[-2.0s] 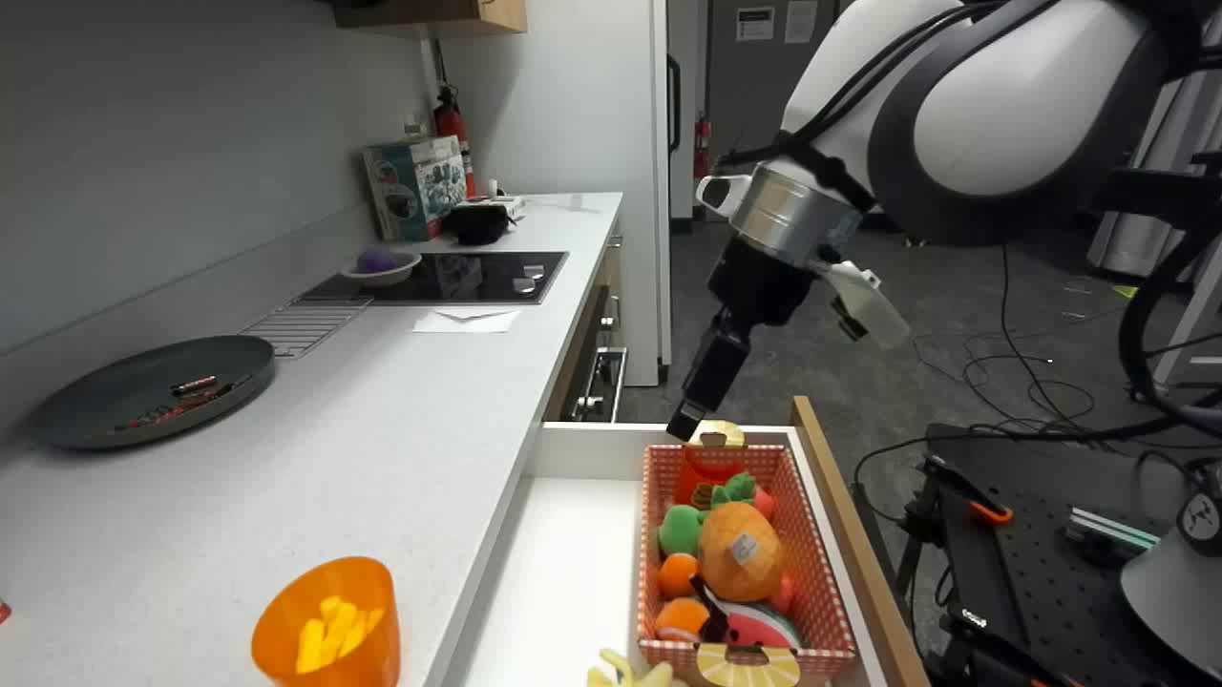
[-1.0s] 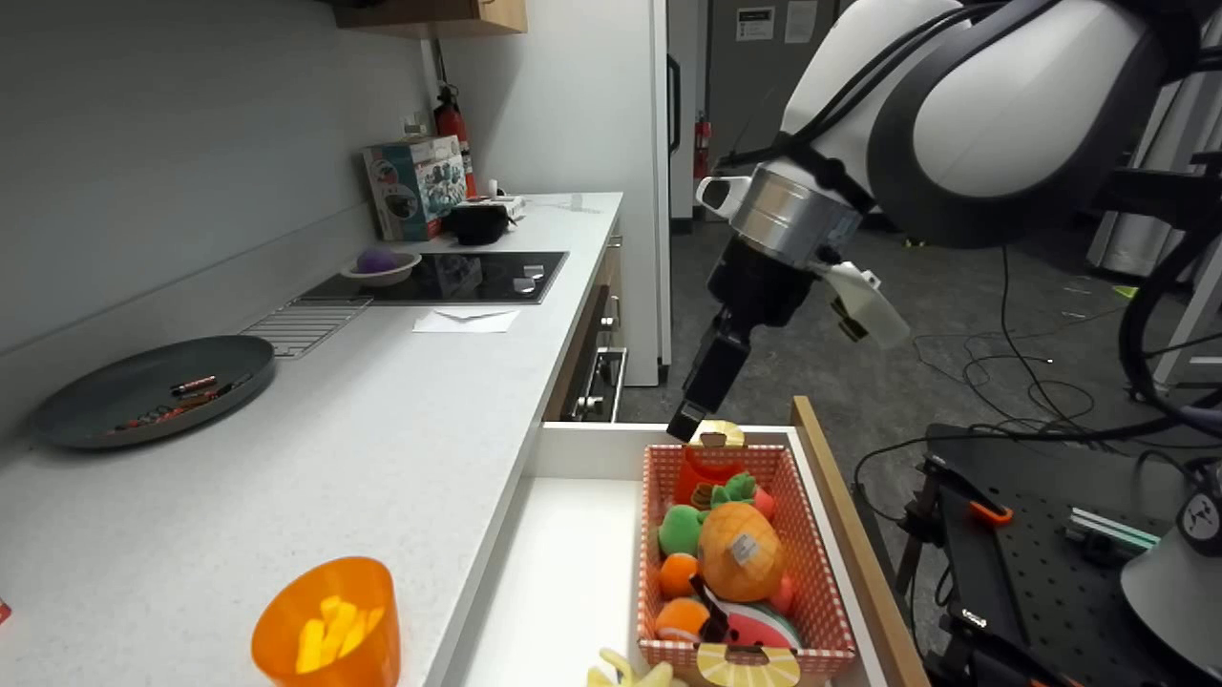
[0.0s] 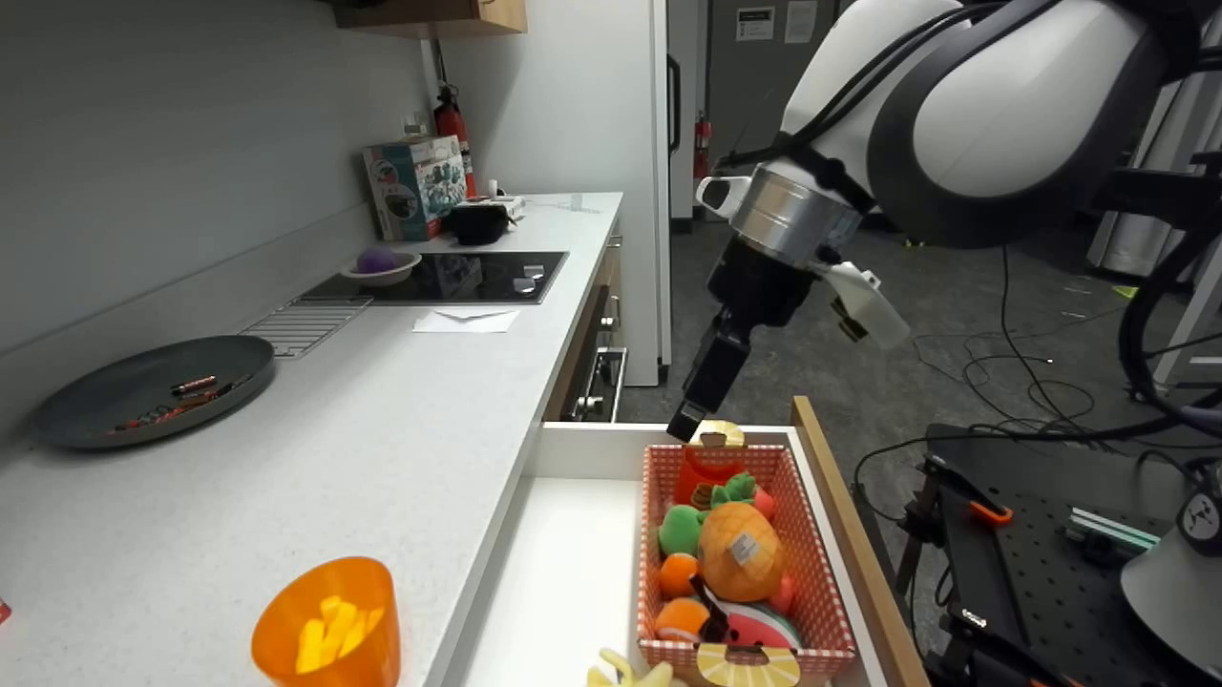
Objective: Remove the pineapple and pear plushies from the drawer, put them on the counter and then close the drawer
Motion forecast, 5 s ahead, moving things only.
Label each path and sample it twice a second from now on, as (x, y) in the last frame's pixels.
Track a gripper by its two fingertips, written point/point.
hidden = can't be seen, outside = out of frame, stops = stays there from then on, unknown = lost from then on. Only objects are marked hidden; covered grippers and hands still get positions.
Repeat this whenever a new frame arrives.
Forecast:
pineapple plushie: (741, 544) (741, 544) (741, 544) (740, 544) (733, 543) (725, 540) (695, 507) (565, 424) (480, 422) (448, 435) (435, 439)
gripper: (689, 393)/(677, 434) (707, 406)/(697, 450) (742, 434)/(735, 480) (767, 493)/(760, 544) (754, 540)/(750, 595) (739, 540)/(739, 566) (712, 509)/(715, 522) (578, 425)/(578, 437) (488, 429)/(484, 441) (468, 428)/(456, 466) (440, 393)/(417, 454)

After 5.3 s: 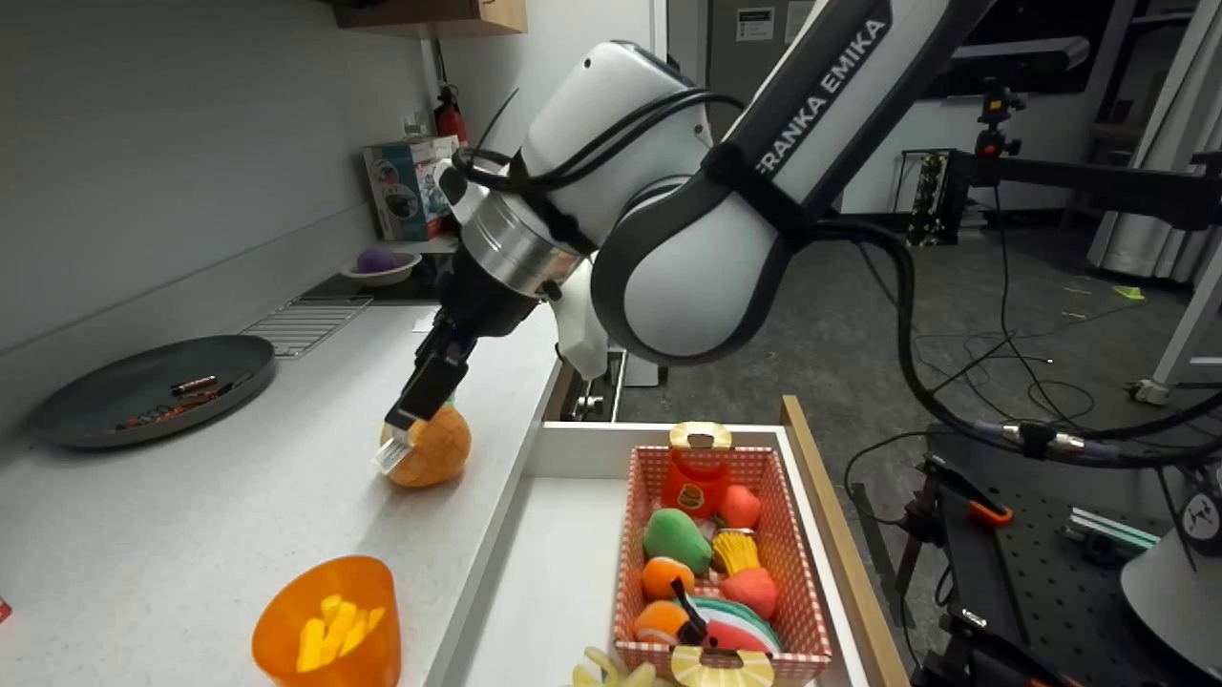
green pear plushie: (676, 540) (676, 540) (676, 540) (676, 540) (676, 540) (674, 536) (670, 527) (665, 525) (653, 515) stops
red checkered basket of toy food: (716, 565) (716, 565) (716, 565) (716, 565) (716, 565) (716, 561) (715, 551) (711, 550) (694, 548) (687, 546) (683, 545)
gripper: (422, 358)/(396, 420) (522, 304)/(506, 360) (673, 372)/(667, 428) (749, 430)/(744, 487) (745, 484)/(746, 544) (713, 512)/(717, 575) (691, 491)/(697, 548) (684, 502)/(690, 553) (675, 514)/(677, 534) (670, 519)/(670, 519) (681, 512)/(681, 512)

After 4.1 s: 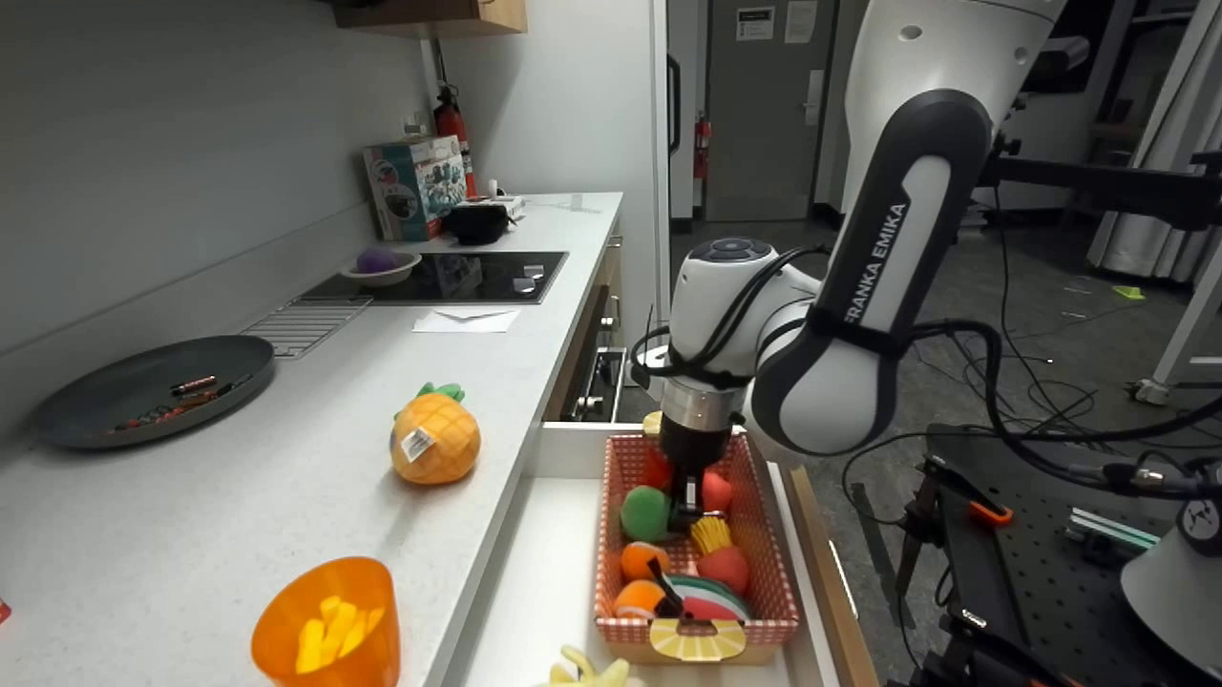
green pear plushie: (651, 513) (650, 514) (650, 515) (649, 515) (649, 515) (648, 517) (640, 527) (631, 531) (626, 496) (603, 473) (556, 471)
gripper: (674, 516)/(675, 530) (670, 519)/(670, 519) (684, 511)/(684, 511) (694, 513)/(698, 526) (667, 493)/(680, 544) (655, 475)/(669, 535) (648, 512)/(665, 572) (641, 533)/(648, 558) (657, 503)/(662, 514) (611, 461)/(615, 472) (556, 464)/(558, 476)

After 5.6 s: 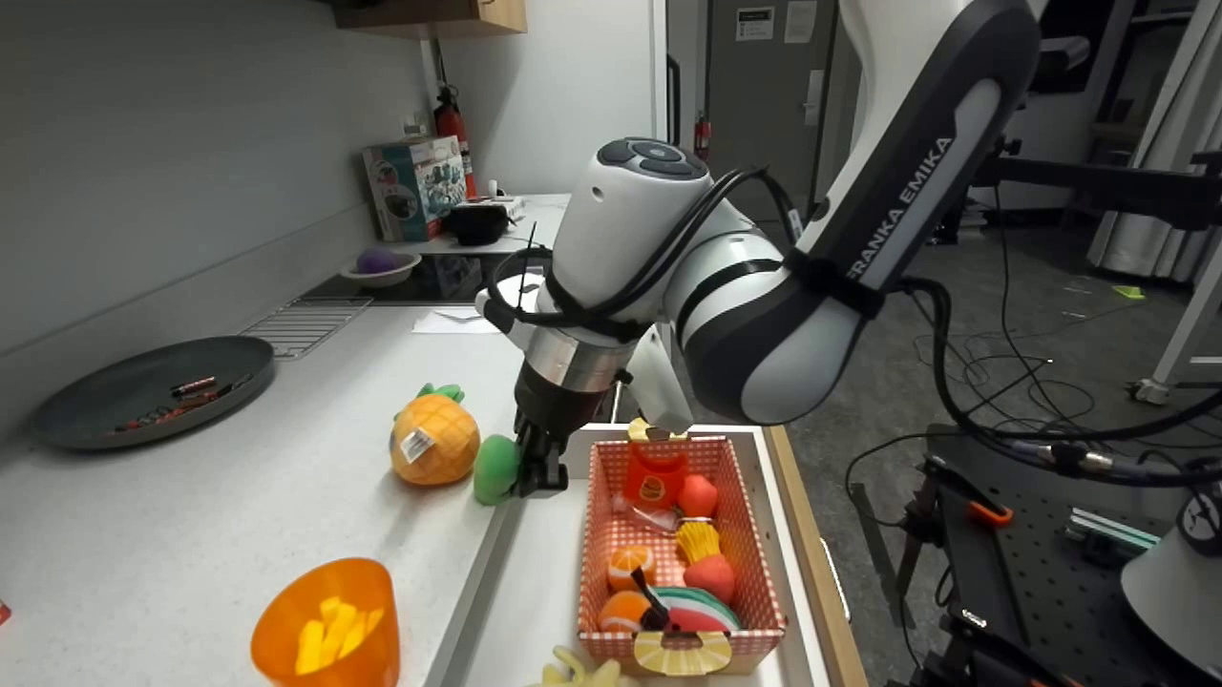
pineapple plushie: (435, 435) (419, 436) (355, 440) (342, 439) stops
green pear plushie: (500, 469) (474, 459) (392, 432) (393, 453) (393, 468) (399, 473) stops
gripper: (516, 480)/(517, 492) (500, 467)/(504, 479) (393, 435)/(396, 448) (406, 445)/(413, 478) (396, 422)/(406, 498) (361, 406)/(368, 495) (359, 318)/(360, 418) (491, 317)/(486, 413) (656, 298)/(651, 370) (679, 335)/(675, 406) (729, 343)/(722, 407)

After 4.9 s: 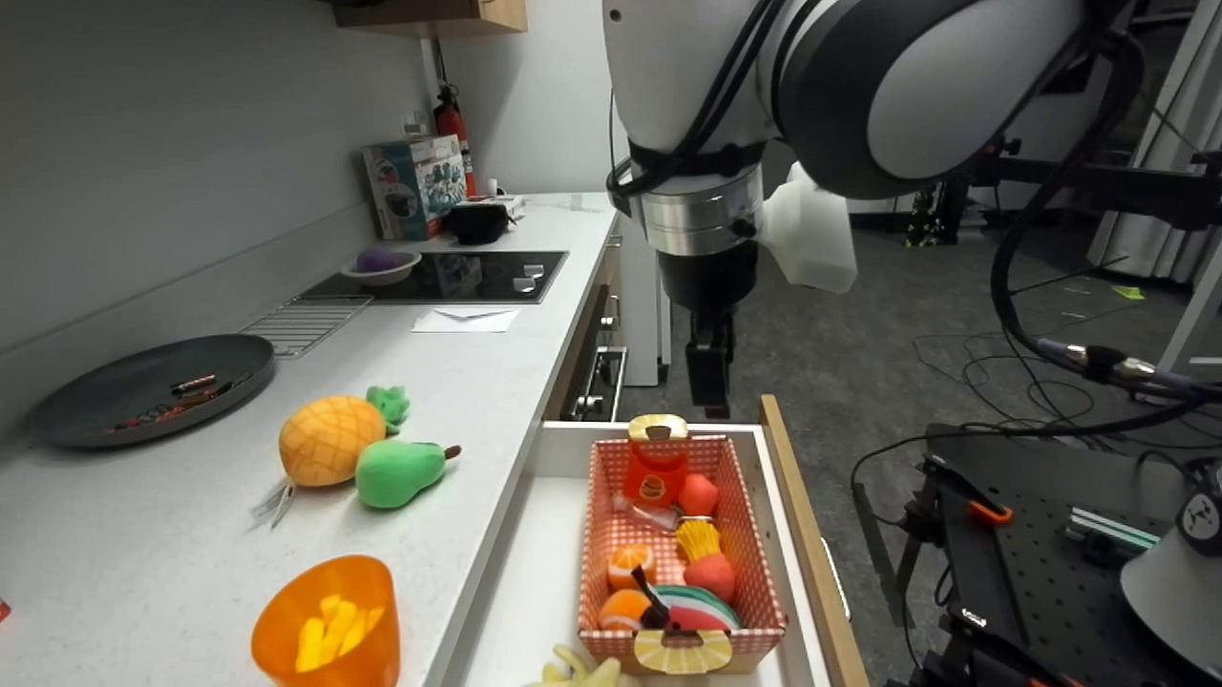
white drawer with wooden front: (649, 561) (649, 561) (649, 561) (649, 561) (649, 561) (649, 561) (649, 561) (637, 561) (609, 561) (568, 561) (530, 561)
red checkered basket of toy food: (676, 555) (676, 555) (676, 555) (676, 555) (676, 555) (676, 555) (676, 555) (660, 554) (611, 552) (539, 549) (470, 548)
gripper: (721, 345)/(715, 411) (797, 362)/(791, 424) (874, 412)/(874, 476) (914, 462)/(930, 522) (907, 476)/(926, 535) (896, 480)/(912, 541) (846, 478)/(859, 541) (816, 483)/(828, 546) (765, 483)/(771, 546) (683, 487)/(682, 552) (605, 484)/(592, 548)

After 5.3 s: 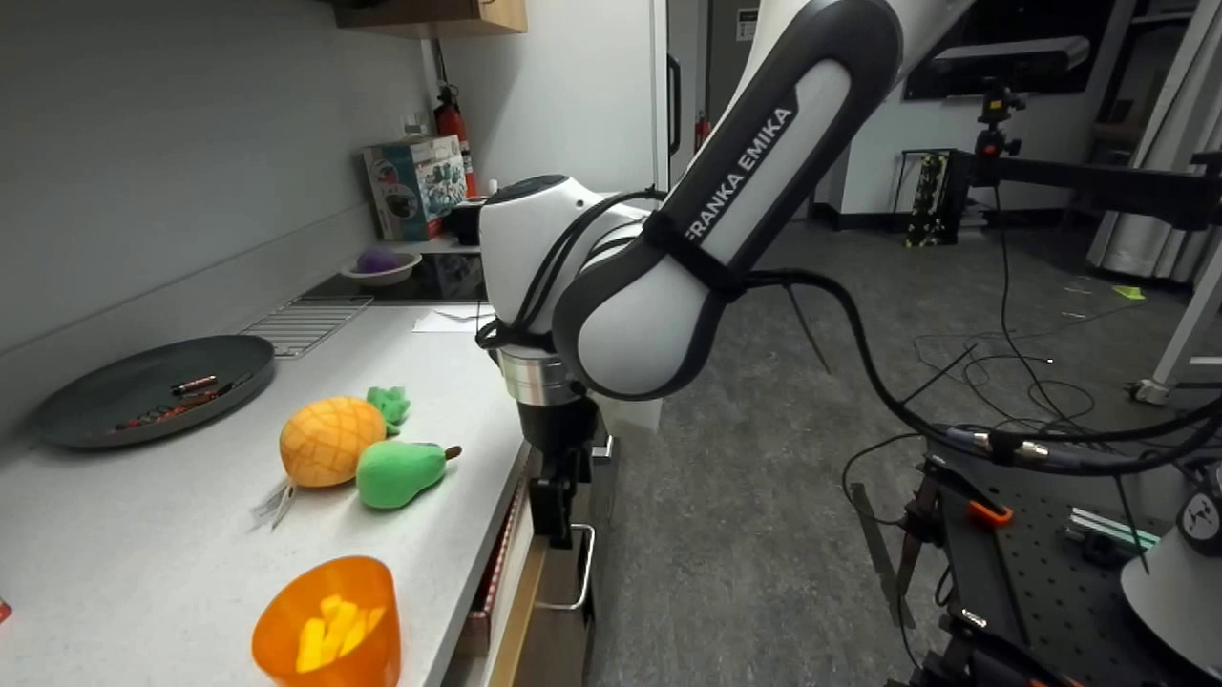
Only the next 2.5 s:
gripper: (582, 481)/(564, 542) (545, 462)/(520, 518) (551, 466)/(526, 523) (640, 501)/(625, 574) (713, 483)/(706, 568) (721, 480)/(715, 565)

